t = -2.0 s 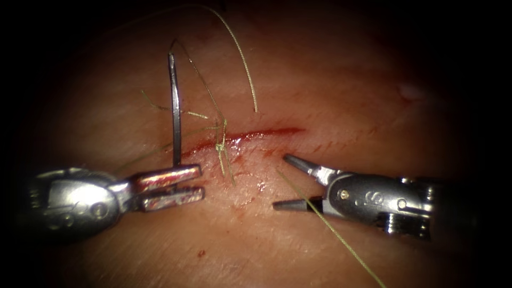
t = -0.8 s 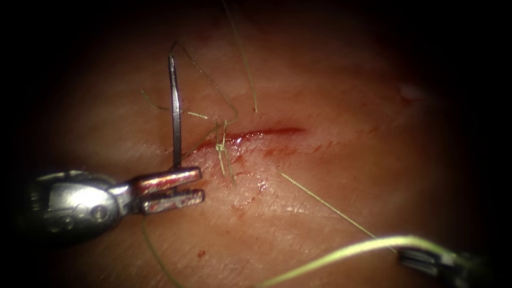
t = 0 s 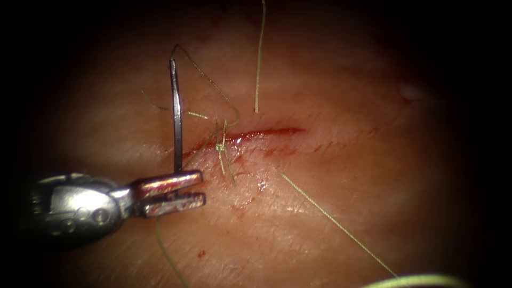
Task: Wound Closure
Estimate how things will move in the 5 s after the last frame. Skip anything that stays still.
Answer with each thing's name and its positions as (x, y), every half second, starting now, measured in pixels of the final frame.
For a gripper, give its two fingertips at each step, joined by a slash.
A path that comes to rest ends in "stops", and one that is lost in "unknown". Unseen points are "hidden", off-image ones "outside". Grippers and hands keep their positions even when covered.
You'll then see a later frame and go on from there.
green suture thread: (262, 164) (252, 148) (250, 146) (257, 144) (260, 142) (261, 143) (271, 118) (269, 113) (264, 126) (265, 132) (268, 138)
left gripper: (202, 176)/(206, 198) (202, 177)/(206, 199) (198, 183)/(202, 206) stops
right gripper: outside outside outside outside (370, 146)/(361, 197) (327, 148)/(318, 198) (281, 161)/(276, 183) (310, 192)/(308, 200) (359, 224)/(358, 232) (377, 243)/(376, 250) (395, 263)/(394, 271)

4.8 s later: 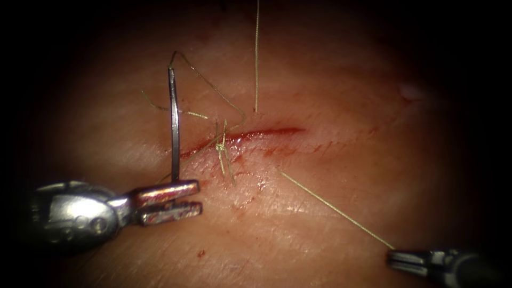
green suture thread: (266, 136) (270, 142) (272, 144) (258, 142) (242, 146) (264, 157) (304, 172) (306, 172) (292, 172) (278, 140) (265, 109)
right gripper: (388, 254)/(386, 262) (406, 277)/(405, 284) (436, 272)/(429, 287) (375, 175)/(363, 224) (307, 156)/(296, 207) outside outside (398, 94)/(413, 136) (312, 151)/(311, 199) (307, 161)/(306, 193) (301, 170)/(301, 187)

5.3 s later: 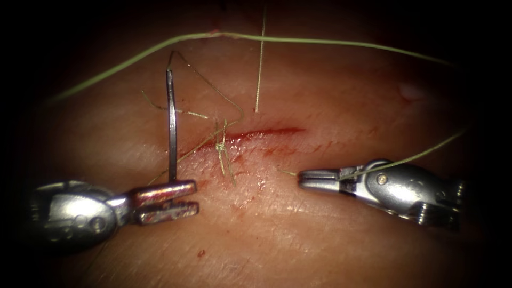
green suture thread: (258, 92) (255, 98) (259, 123) (273, 160) (279, 162) (296, 177) (293, 172) (291, 171) (259, 135) (248, 119) (250, 114)
right gripper: (298, 175)/(298, 183) (311, 187)/(311, 196) (333, 188)/(331, 211) (378, 152)/(373, 199) (345, 64)/(332, 100) (255, 72)/(241, 105) (255, 56)/(236, 87) (242, 60)/(235, 73) (237, 51)/(234, 57) (237, 43)/(234, 49) (245, 35)/(240, 42)

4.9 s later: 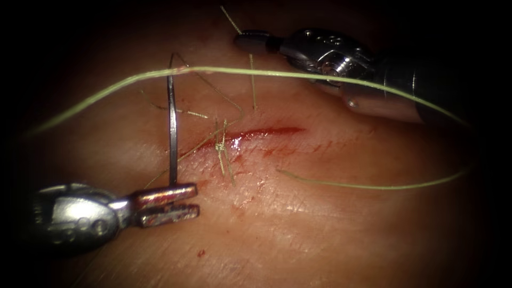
curved suture needle: (173, 139) (133, 130) (93, 121) (63, 118) (74, 136) (86, 155) (88, 158) stops
green suture thread: (250, 114) (252, 114) (255, 113) (257, 113) (257, 115) (256, 118) (254, 120) (252, 123) (250, 125) (248, 128) (246, 130)
left gripper: (196, 190)/(199, 211) (156, 171)/(160, 192) (116, 152)/(120, 173) (92, 134)/(100, 160) (134, 113)/(153, 172) (176, 93)/(207, 185) (189, 92)/(220, 186) (195, 96)/(224, 185) (200, 99)/(227, 183) (206, 103)/(231, 182) (211, 107)/(235, 180)
right gripper: (238, 34)/(234, 40) (285, 42)/(276, 59) (332, 51)/(317, 77) (370, 58)/(352, 93) (377, 63)/(360, 98) (383, 67)/(367, 102) (379, 68)/(363, 104) (373, 69)/(355, 105) (366, 70)/(347, 106) (359, 70)/(340, 107) (352, 71)/(332, 108)

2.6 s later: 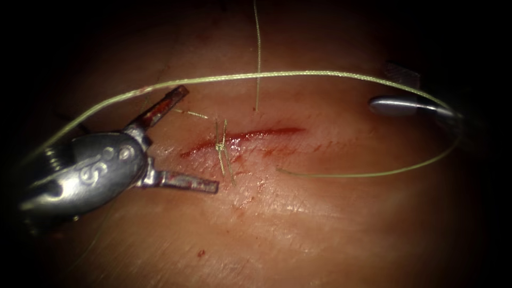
green suture thread: (256, 118) (254, 121) (252, 123) (250, 126) (247, 128) (245, 131) (243, 133) (241, 136) (239, 138) (237, 141) (235, 143)
left gripper: (185, 89)/(218, 187) (190, 93)/(221, 186) (196, 96)/(225, 184) (201, 100)/(228, 183) (207, 104)/(232, 181) (212, 108)/(235, 180) (218, 111)/(239, 179) (223, 115)/(242, 177) (229, 119)/(246, 176) (235, 123)/(249, 174) (240, 126)/(253, 173)
right gripper: (385, 68)/(369, 103) (378, 69)/(361, 104) (371, 69)/(354, 105) (364, 70)/(346, 106) (358, 70)/(338, 107) (351, 71)/(331, 108) (344, 71)/(323, 109) (337, 72)/(315, 110) (330, 73)/(308, 111) (324, 73)/(300, 112) (317, 74)/(293, 113)

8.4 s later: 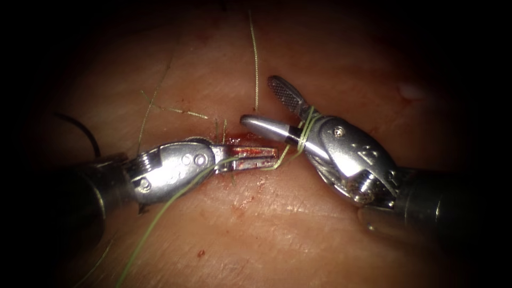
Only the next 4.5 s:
green suture thread: (220, 160) (222, 148) (216, 140) (208, 136) (203, 133) (200, 132) (192, 133) (181, 132) (183, 118) (192, 104)
left gripper: (278, 152)/(277, 163) (276, 134)/(276, 144) (277, 119)/(277, 129) (272, 108)/(272, 118) (269, 93)/(269, 103) (269, 84)/(269, 94) (262, 82)/(262, 91) (242, 72)/(243, 81) (226, 61)/(227, 70) outside
right gripper: (270, 78)/(241, 120) (288, 72)/(252, 104) (269, 54)/(232, 83) (264, 48)/(228, 75) (259, 37)/(223, 63) (249, 30)/(226, 47) (245, 42)/(238, 48) (263, 78)/(256, 85) (280, 124)/(273, 131) (275, 142)/(269, 148)

